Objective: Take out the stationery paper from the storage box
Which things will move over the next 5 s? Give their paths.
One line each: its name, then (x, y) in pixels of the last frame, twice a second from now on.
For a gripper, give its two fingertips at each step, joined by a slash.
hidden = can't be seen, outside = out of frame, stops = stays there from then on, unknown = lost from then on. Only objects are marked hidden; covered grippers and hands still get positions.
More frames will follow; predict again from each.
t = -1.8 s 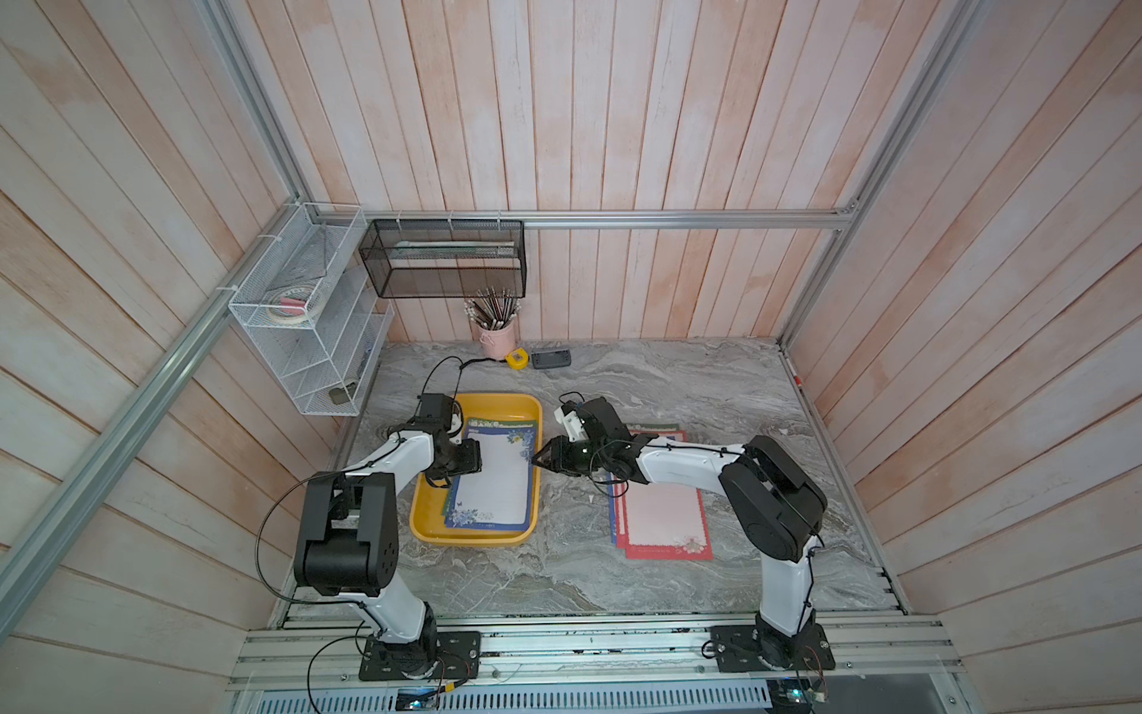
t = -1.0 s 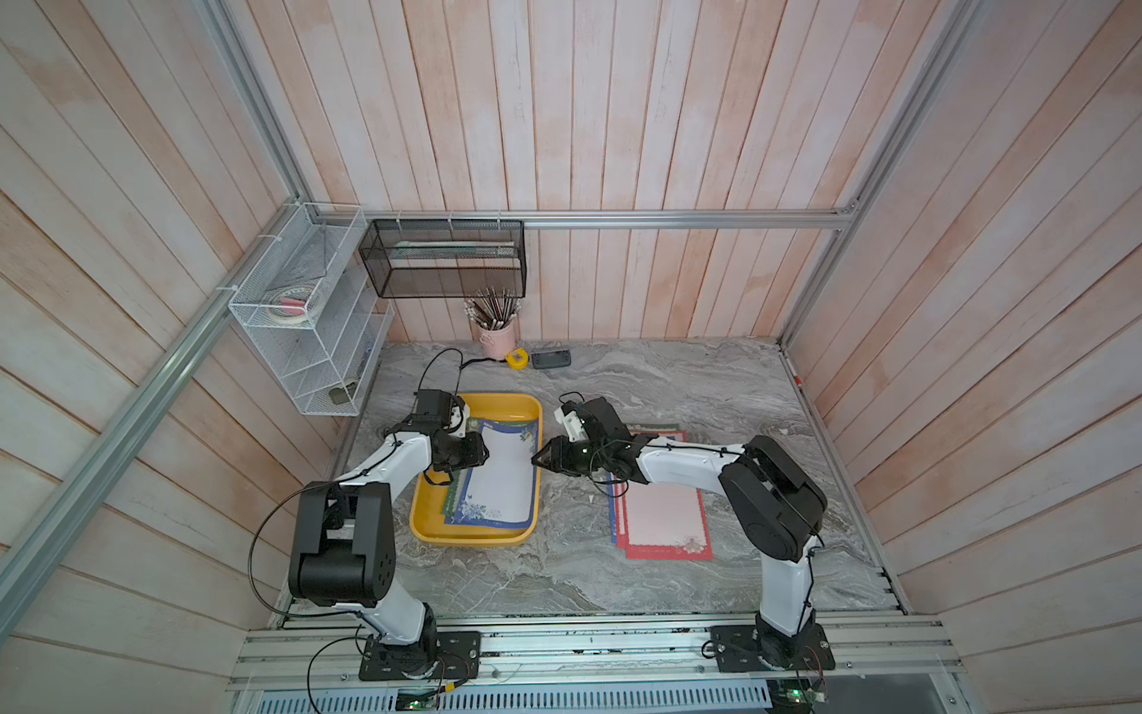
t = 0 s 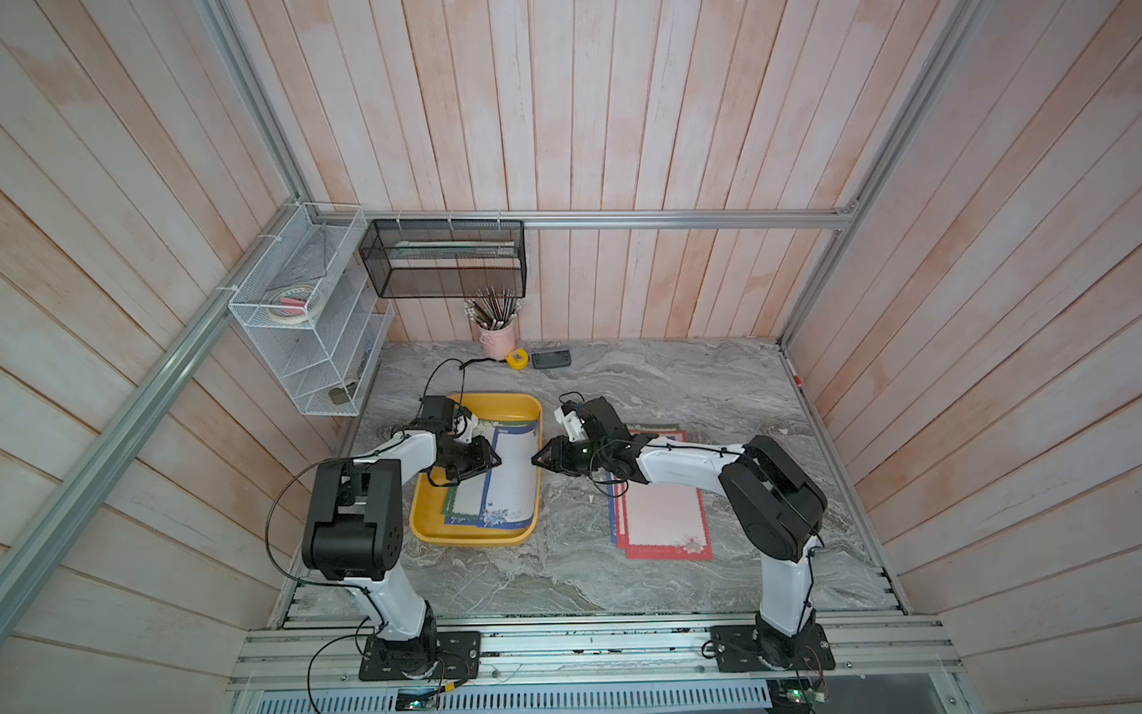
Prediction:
blue-bordered stationery sheet: (509, 477) (510, 475) (510, 475) (510, 475) (510, 474) (510, 471) (510, 468) (554, 465) (617, 462) (656, 511) (661, 518)
robot's left gripper: (488, 468)/(501, 462) (492, 466)/(504, 461) (493, 465)/(505, 459) (494, 461)/(506, 455) (494, 460)/(506, 455) (495, 457)/(506, 451) (494, 452)/(506, 447) (473, 419)/(492, 415) (465, 398)/(485, 399) (463, 397)/(483, 397) (457, 409)/(479, 407)
robot's right gripper: (532, 461)/(543, 464) (534, 454)/(539, 455) (530, 452)/(538, 453) (520, 450)/(536, 453) (518, 451)/(538, 454) (529, 452)/(538, 454) (536, 453)/(536, 453) (545, 446)/(546, 446) (649, 456)/(649, 457) (692, 503)/(693, 503) (696, 509)/(696, 509)

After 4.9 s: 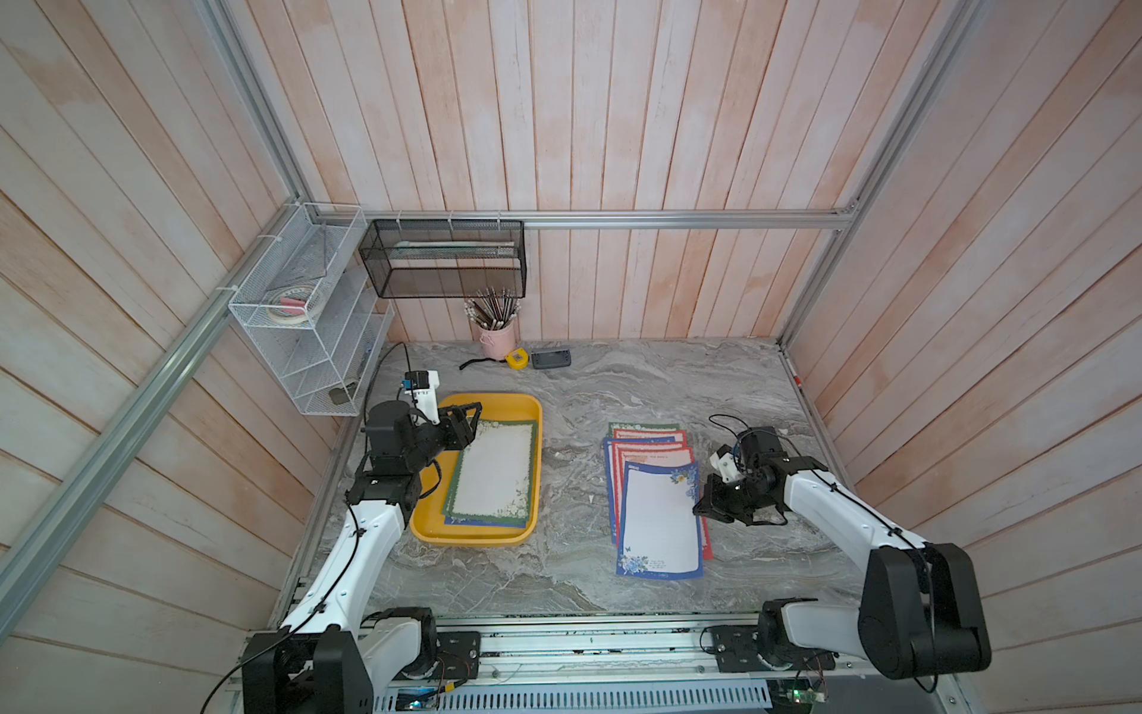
robot's left gripper: (459, 408)/(480, 406) (455, 418)/(477, 414) (457, 441)/(480, 436) (457, 459)/(480, 455) (455, 468)/(478, 463) (456, 471)/(479, 467) (464, 469)/(484, 465) (474, 455)/(489, 450) (483, 457)/(496, 451) (490, 460)/(500, 454) (496, 457)/(504, 452)
robot's right gripper: (695, 511)/(695, 511) (697, 490)/(705, 494) (696, 441)/(718, 448) (559, 452)/(575, 454) (540, 452)/(554, 456) (538, 450)/(551, 453) (536, 461)/(549, 464) (534, 458)/(544, 461) (531, 453)/(541, 456) stops

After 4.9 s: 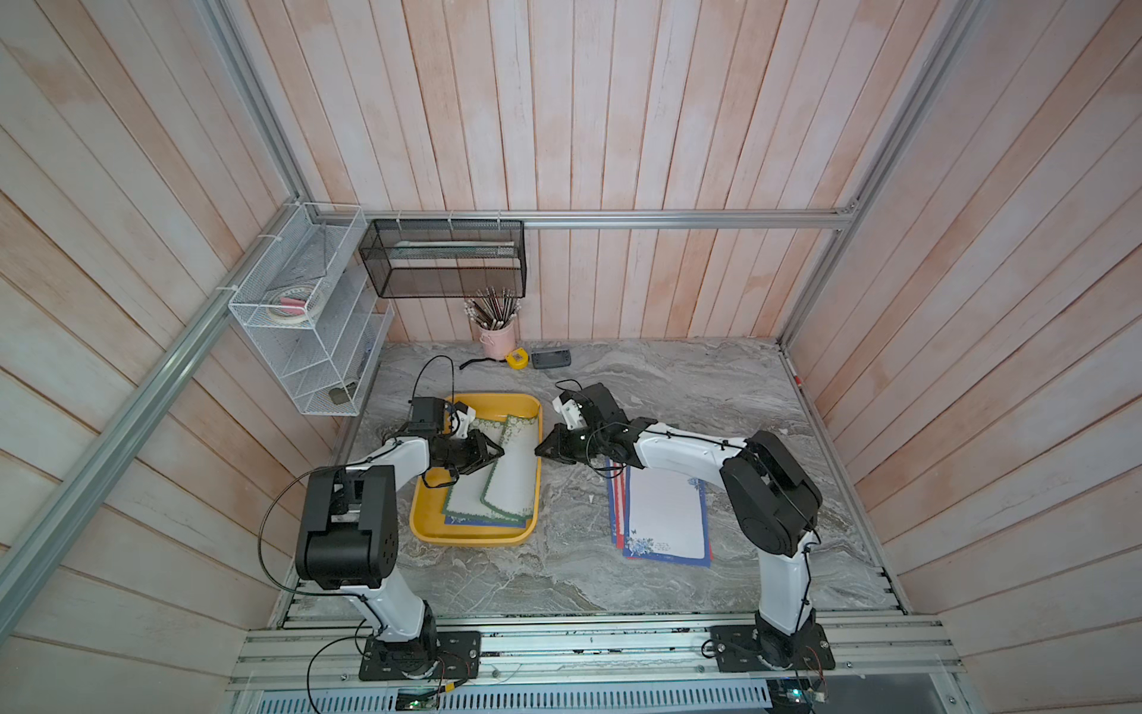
green-bordered stationery sheet: (510, 468) (512, 468) (512, 468) (511, 469) (515, 427) (531, 393) (549, 383) (558, 394) (577, 398) (662, 424) (664, 492)
robot's left gripper: (496, 457)/(504, 452) (499, 454)/(506, 449) (501, 451)/(508, 446) (500, 465)/(508, 459) (496, 442)/(497, 442) (500, 383)/(500, 383) (518, 408)/(519, 408) (522, 412)/(522, 412) (519, 406)/(524, 424) (471, 379)/(502, 389) (470, 394)/(500, 399)
robot's right gripper: (535, 452)/(538, 453) (527, 444)/(535, 446) (531, 442)/(541, 443) (534, 444)/(540, 445) (530, 433)/(548, 435) (606, 404)/(626, 383) (606, 411)/(606, 379) (585, 401)/(584, 399) (596, 401)/(596, 400) (684, 421)/(684, 421) (675, 480)/(675, 480)

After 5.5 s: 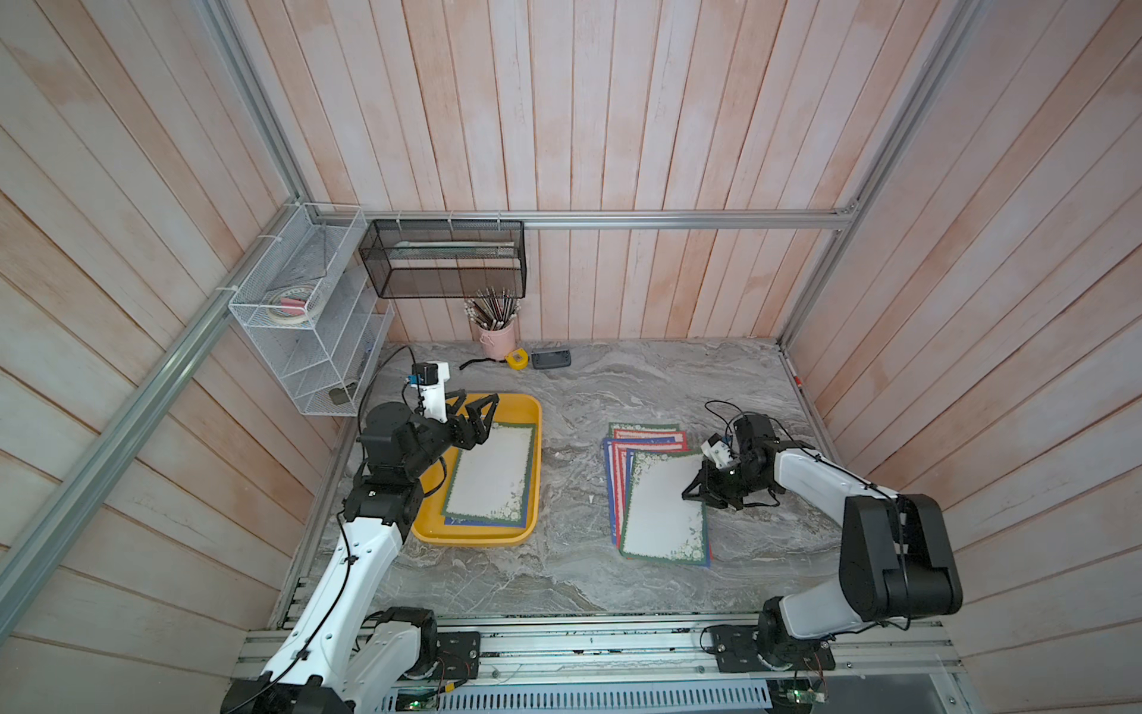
robot's left gripper: (466, 392)/(497, 397) (458, 407)/(489, 406) (448, 435)/(477, 431) (451, 455)/(475, 451) (457, 459)/(477, 456) (462, 458)/(477, 456) (472, 450)/(481, 447) (473, 459)/(481, 456) (477, 458)/(483, 454) (484, 458)/(489, 455) (481, 460)/(495, 450)
robot's right gripper: (684, 496)/(688, 498) (699, 470)/(726, 481) (603, 446)/(628, 446) (540, 456)/(556, 460) (532, 454)/(546, 457) (529, 456)/(544, 459) (528, 454)/(542, 458) (525, 454)/(540, 457) (528, 450)/(540, 453) stops

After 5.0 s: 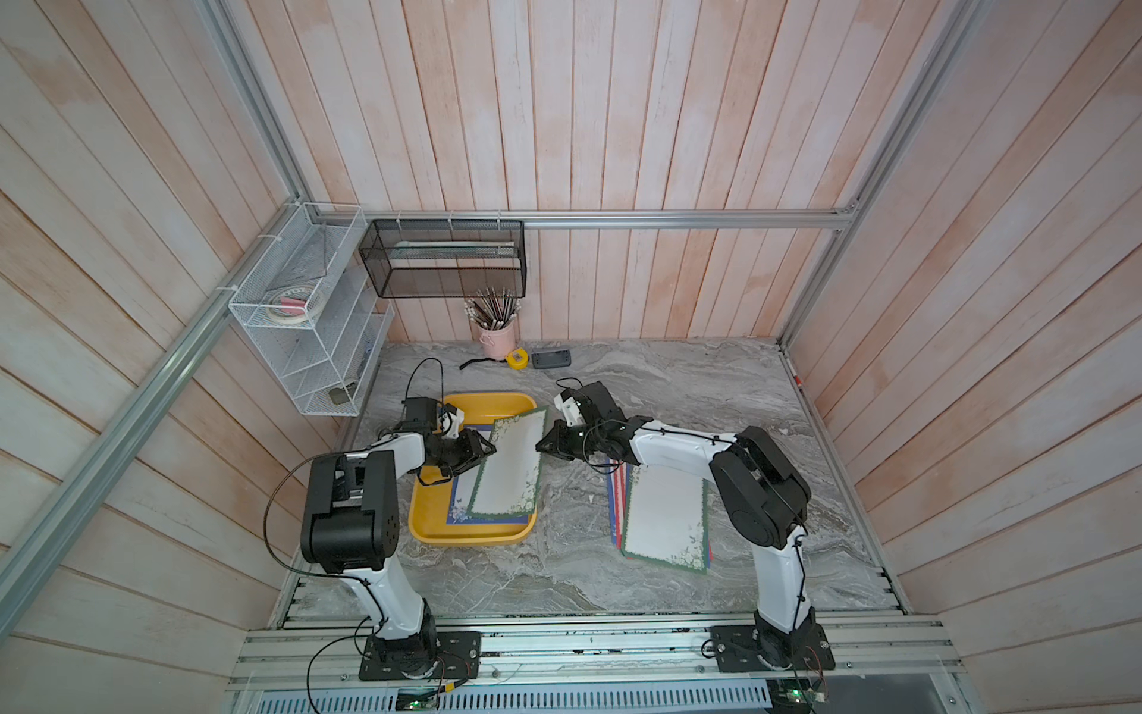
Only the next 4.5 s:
green-bordered stationery sheet: (509, 462) (509, 461) (510, 459) (518, 446) (587, 424) (651, 452) (663, 499) (670, 510) stops
robot's left gripper: (481, 460)/(495, 450) (484, 457)/(499, 449) (483, 456)/(498, 448) (475, 452)/(494, 442) (478, 401)/(498, 400) (506, 381)/(524, 398) (501, 382)/(521, 399) (489, 385)/(514, 398) (479, 404)/(506, 408) (456, 419)/(484, 415)
robot's right gripper: (536, 447)/(538, 448) (536, 447)/(536, 447) (538, 445)/(539, 445) (538, 436)/(539, 436) (609, 417)/(610, 417) (690, 448)/(690, 449) (696, 492)/(696, 492) (705, 496)/(706, 497) (716, 474)/(737, 486) (674, 409)/(698, 413)

